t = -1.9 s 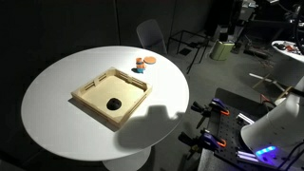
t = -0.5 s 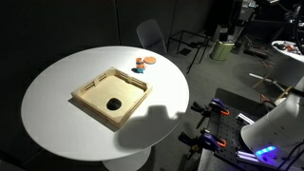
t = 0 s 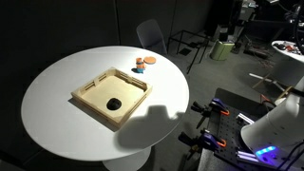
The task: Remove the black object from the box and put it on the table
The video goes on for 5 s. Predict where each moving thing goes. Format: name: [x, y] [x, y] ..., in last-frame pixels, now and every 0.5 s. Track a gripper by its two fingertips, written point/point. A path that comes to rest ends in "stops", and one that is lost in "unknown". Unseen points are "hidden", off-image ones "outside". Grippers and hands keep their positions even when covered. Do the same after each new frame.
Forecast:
gripper: [231, 35]/[224, 41] [223, 27]/[215, 33] [192, 16]/[184, 24] [168, 26]/[161, 35] [165, 29]/[160, 38] [159, 31]/[154, 40] [135, 44]/[131, 55] [127, 63]/[125, 74] [125, 74]/[124, 85] [124, 73]/[123, 84] [116, 77]/[115, 89]

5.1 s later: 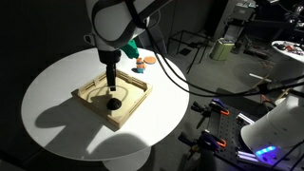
gripper: [115, 78]/[114, 90] [113, 88]/[113, 99] [115, 94]/[117, 106] [114, 95]/[117, 107] [115, 96]/[117, 108] [114, 97]/[117, 109] [113, 99]/[116, 108] [113, 98]/[116, 108] [110, 98]/[113, 108] [106, 95]/[109, 106] [109, 93]/[107, 107]

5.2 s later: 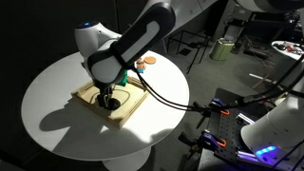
black round object: [113, 104] [113, 104] [112, 104] [110, 105] [108, 104] stops
gripper: [112, 94]/[108, 107] [117, 96]/[111, 109] [117, 100]/[114, 107] [117, 101]/[115, 105] [117, 101]/[114, 106] [115, 103]/[115, 103] [114, 100]/[112, 106] [116, 93]/[111, 106] [119, 87]/[117, 100] [118, 88]/[119, 99] [112, 90]/[113, 102]

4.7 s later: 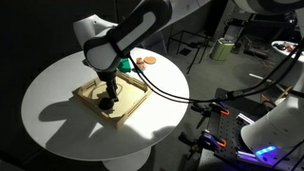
black round object: [106, 104] [106, 104] [106, 104] [104, 104] [102, 104] [95, 103] [89, 98] [97, 92] [109, 86] [125, 83] [140, 82]
shallow wooden box: [113, 95] [113, 95] [113, 95] [113, 96] [113, 96] [109, 99] stops
gripper: [117, 88]/[117, 100] [111, 91]/[112, 103] [110, 96]/[111, 104] [110, 98]/[110, 102] [107, 99]/[107, 103] [102, 96]/[102, 101] [96, 91]/[96, 96] [103, 86]/[102, 91] [116, 80]/[114, 84] [132, 79]/[130, 83] [147, 79]/[145, 83]

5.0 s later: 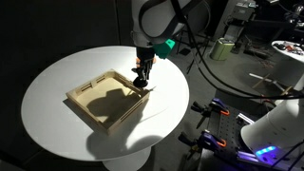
black round object: [140, 82] [154, 83] [166, 84] [166, 78] [165, 75] [162, 80] [161, 83] stops
gripper: [147, 79]/[145, 83] [162, 82]/[159, 85] [173, 83]/[170, 85] [178, 77]/[175, 79] [169, 73]/[167, 75] [166, 78]/[164, 80] [167, 78]/[162, 82] [166, 75]/[158, 81] [160, 69]/[151, 76] [157, 74]/[148, 82] [152, 66]/[144, 78]

